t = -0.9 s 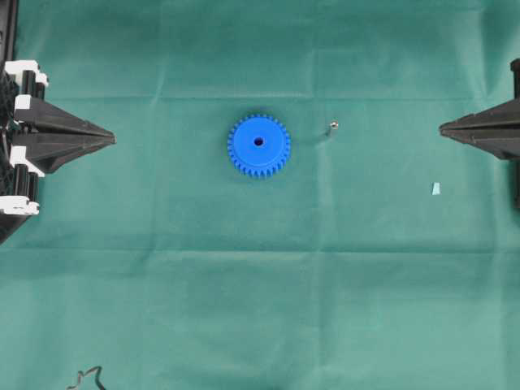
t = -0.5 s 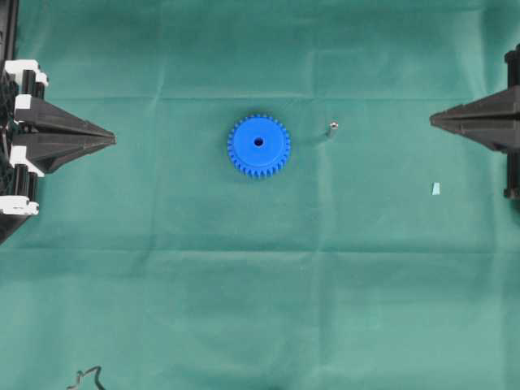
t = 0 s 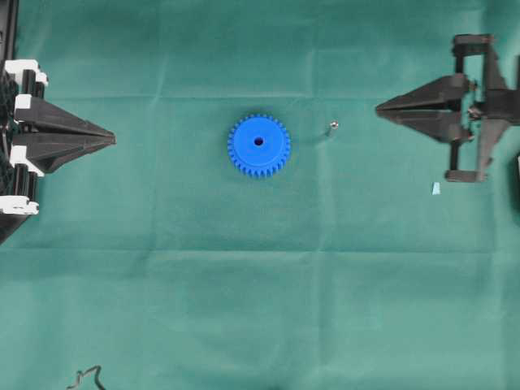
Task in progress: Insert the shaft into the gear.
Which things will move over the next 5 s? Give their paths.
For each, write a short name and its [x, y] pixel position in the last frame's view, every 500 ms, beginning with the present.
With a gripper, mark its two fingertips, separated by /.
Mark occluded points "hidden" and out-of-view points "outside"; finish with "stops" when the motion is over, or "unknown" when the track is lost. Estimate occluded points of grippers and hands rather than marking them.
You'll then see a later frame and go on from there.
small metal shaft: [332, 129] [332, 129] [332, 129] [330, 127] [327, 123] [325, 118] [325, 112] [296, 120] [266, 128] [255, 131] [258, 137]
robot's right gripper: [371, 118]/[372, 104] [325, 147]/[333, 97] [314, 148]/[323, 103] [317, 135]/[321, 118] [318, 131]/[320, 123] [317, 114]/[319, 105] [317, 113]/[319, 104] [263, 129]/[265, 120] [240, 130]/[241, 121] [240, 130]/[241, 121] [242, 138]/[243, 129]

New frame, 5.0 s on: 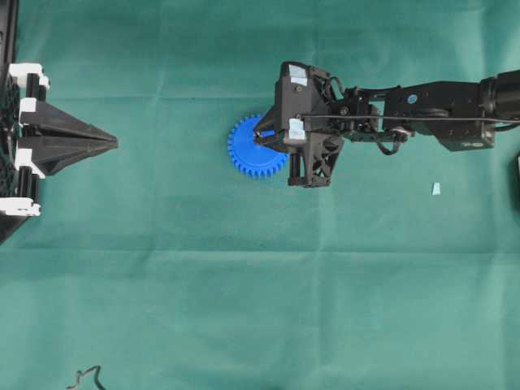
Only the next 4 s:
robot's right gripper: [242, 137]/[243, 129] [243, 141]/[245, 133] [242, 144]/[244, 136] [241, 157]/[245, 122] [240, 153]/[247, 101] [287, 137]/[295, 78] [369, 139]/[375, 76] [388, 141]/[394, 79] [388, 140]/[394, 78]

